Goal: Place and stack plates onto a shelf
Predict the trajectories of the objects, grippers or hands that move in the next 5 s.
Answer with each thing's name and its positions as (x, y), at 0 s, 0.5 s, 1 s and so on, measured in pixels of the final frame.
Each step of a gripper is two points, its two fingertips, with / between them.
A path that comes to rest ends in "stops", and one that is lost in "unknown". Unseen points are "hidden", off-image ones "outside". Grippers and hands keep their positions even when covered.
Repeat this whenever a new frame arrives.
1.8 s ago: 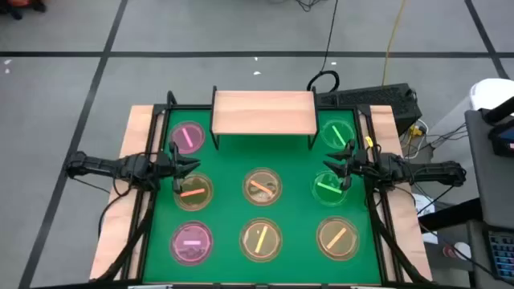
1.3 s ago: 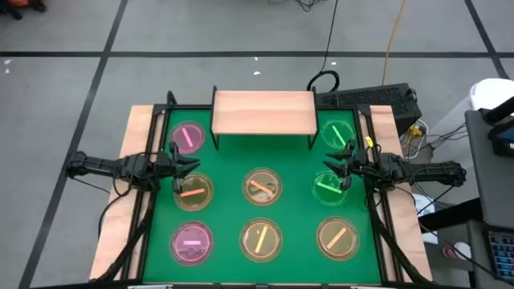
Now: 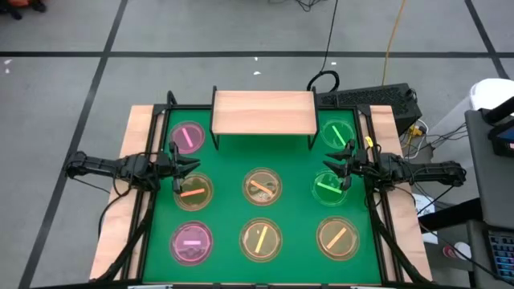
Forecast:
robot's right gripper: (323, 163)/(324, 157) (323, 163)/(324, 157) (323, 163)/(324, 157) (323, 163)/(324, 157) (323, 163)/(324, 157) (323, 163)/(324, 157) (342, 148)/(341, 142) (334, 147)/(334, 142) (332, 137)/(335, 133) (319, 147)/(322, 142) (311, 151)/(315, 146)

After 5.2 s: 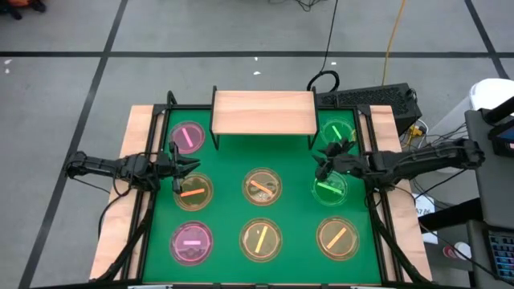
translucent green plate: (329, 188) (329, 188) (329, 188) (329, 188) (322, 186) (313, 184) (304, 182) (299, 133) (293, 114) stops
robot's right gripper: (313, 156)/(317, 151) (308, 179)/(311, 173) (315, 200)/(318, 194) (318, 204)/(320, 197) (318, 203)/(321, 197) (320, 200)/(320, 199) (303, 195)/(303, 195) (290, 148)/(290, 148) (284, 124)/(284, 124) (281, 126)/(281, 126) (279, 127)/(281, 123)

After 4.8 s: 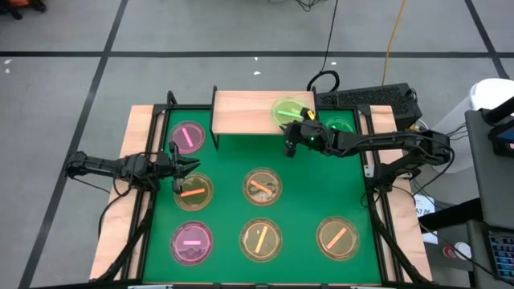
robot's left gripper: (200, 162)/(200, 165) (200, 162)/(200, 165) (200, 162)/(200, 165) (200, 162)/(200, 165) (194, 156)/(194, 159) (187, 148)/(188, 151) (199, 157)/(200, 160) (222, 177)/(222, 181) (243, 196)/(242, 199) (250, 204)/(249, 207) (250, 203)/(249, 206)
robot's right gripper: (279, 126)/(280, 124) (275, 132)/(277, 127) (269, 167)/(270, 162) (270, 170)/(270, 165) (270, 170)/(270, 165) (270, 170)/(270, 165) (270, 170)/(270, 165) (270, 167)/(271, 162) (280, 164)/(280, 159) (298, 161)/(299, 156) (304, 160)/(304, 154)

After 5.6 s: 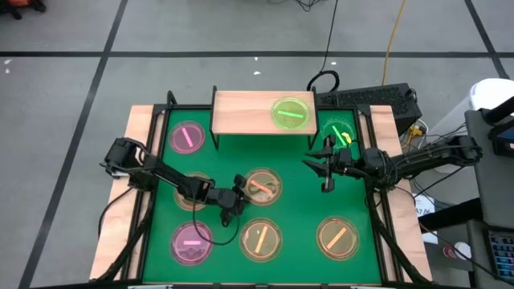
translucent orange plate: (262, 187) (262, 187) (262, 187) (260, 183) (264, 171) (276, 141) (288, 113) stops
robot's left gripper: (251, 200)/(250, 203) (250, 199)/(249, 202) (250, 198)/(249, 200) (251, 198)/(251, 199) (256, 191)/(256, 191) (264, 155)/(264, 155) (279, 129)/(279, 129) (279, 124)/(279, 125) (281, 120)/(280, 123) (283, 116)/(282, 120) (275, 115)/(275, 120)

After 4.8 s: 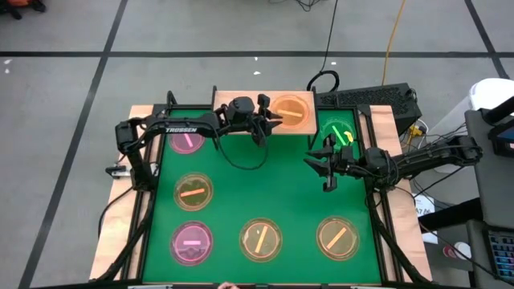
robot's left gripper: (282, 117)/(281, 122) (258, 115)/(258, 121) (233, 135)/(234, 140) (225, 152)/(226, 157) stops
robot's right gripper: (305, 159)/(305, 153) (304, 159)/(304, 154) (303, 160)/(303, 154) (302, 158)/(302, 153) (302, 150)/(305, 146) (321, 149)/(324, 145) (327, 151)/(331, 149) (329, 149)/(332, 146) (332, 148)/(335, 146) (331, 147)/(331, 147) (327, 141)/(327, 141)

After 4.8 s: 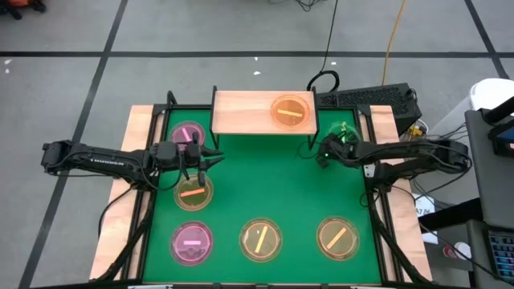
translucent green plate: (344, 136) (329, 126) (314, 116) (300, 107) (294, 111) stops
robot's left gripper: (224, 153)/(225, 158) (224, 153)/(225, 158) (224, 153)/(225, 158) (224, 153)/(225, 158) (224, 153)/(225, 158) (224, 153)/(225, 158) (224, 153)/(225, 158) (224, 154)/(225, 158) (220, 157)/(221, 161) (220, 167)/(221, 171) (218, 194)/(218, 199)
robot's right gripper: (329, 144)/(329, 144) (328, 134)/(328, 134) (318, 112)/(318, 112) (286, 118)/(286, 118) (281, 120)/(281, 120) (277, 124)/(278, 122) (281, 120)/(284, 117) (281, 123)/(284, 120) (291, 141)/(293, 137) (299, 142)/(302, 138) (299, 144)/(302, 140)

